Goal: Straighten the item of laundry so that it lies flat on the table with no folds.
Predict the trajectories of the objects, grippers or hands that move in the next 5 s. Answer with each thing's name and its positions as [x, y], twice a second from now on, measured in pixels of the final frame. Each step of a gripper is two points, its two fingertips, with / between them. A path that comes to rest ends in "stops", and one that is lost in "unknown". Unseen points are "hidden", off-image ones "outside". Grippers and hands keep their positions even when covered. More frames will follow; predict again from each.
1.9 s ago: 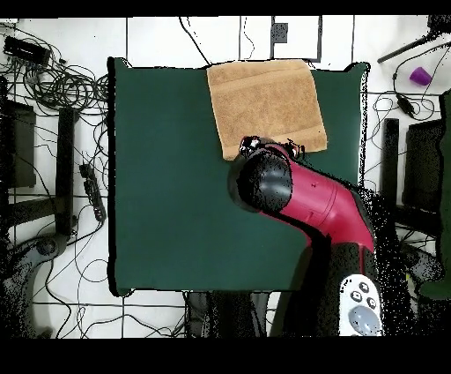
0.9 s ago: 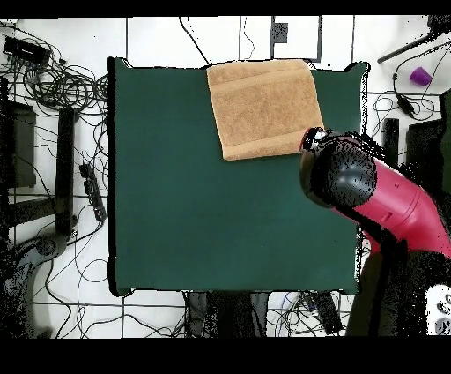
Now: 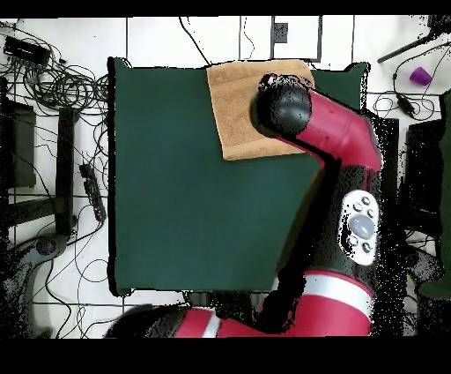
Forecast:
gripper: [274, 79]/[289, 86] [264, 78]/[277, 85] [297, 79]/[308, 89] [314, 82]/[325, 91] [274, 66]/[287, 74] [252, 70]/[265, 77] [258, 93]/[270, 99] [260, 104]/[272, 110] [265, 96]/[278, 103] [270, 87]/[284, 93] [265, 91]/[278, 97]

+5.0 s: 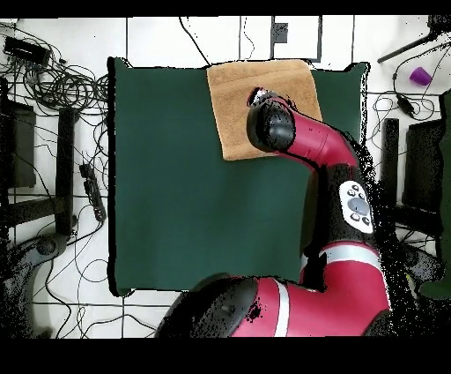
gripper: [265, 90]/[278, 97] [259, 104]/[271, 109] [255, 108]/[267, 113] [253, 101]/[266, 105] [252, 86]/[265, 91] [252, 84]/[264, 89] [263, 90]/[275, 96] [281, 81]/[294, 89] [280, 72]/[294, 80] [280, 73]/[293, 80] [278, 80]/[291, 87]

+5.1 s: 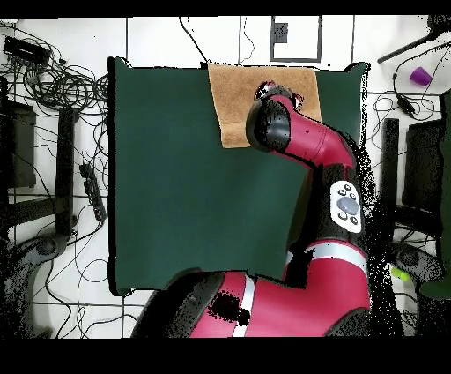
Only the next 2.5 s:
gripper: [277, 83]/[290, 89] [270, 100]/[282, 105] [267, 106]/[279, 111] [289, 100]/[300, 108] [310, 93]/[322, 103] [252, 92]/[268, 99]

